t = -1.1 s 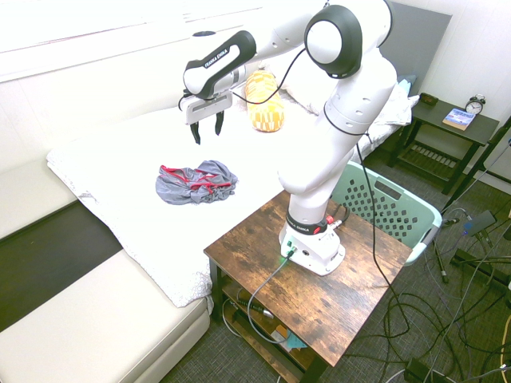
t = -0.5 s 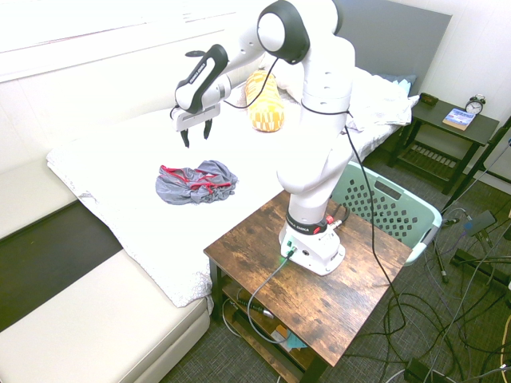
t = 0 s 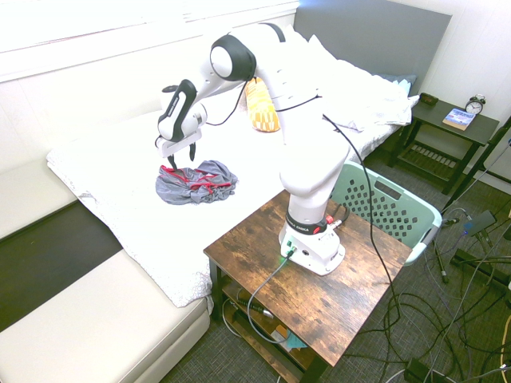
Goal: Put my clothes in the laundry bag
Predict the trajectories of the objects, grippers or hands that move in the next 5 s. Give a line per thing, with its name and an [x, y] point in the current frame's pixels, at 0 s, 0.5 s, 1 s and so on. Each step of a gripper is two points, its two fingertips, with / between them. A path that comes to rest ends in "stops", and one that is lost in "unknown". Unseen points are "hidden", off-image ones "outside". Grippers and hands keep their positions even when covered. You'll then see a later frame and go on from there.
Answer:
gray garment with red trim: [196, 183] [196, 183] [196, 183] [197, 183] [199, 183] [200, 183] [201, 180] [228, 141] [296, 103] [359, 93] hidden
white robot gripper with black fingers: [176, 170]/[192, 161] [174, 188]/[189, 179] [177, 193]/[192, 184] [179, 192]/[191, 184] [184, 188]/[191, 184] [189, 184]/[192, 183] [188, 160]/[192, 158] [226, 90]/[229, 89] [297, 41]/[300, 41] [359, 43]/[364, 45] [348, 73]/[359, 77]

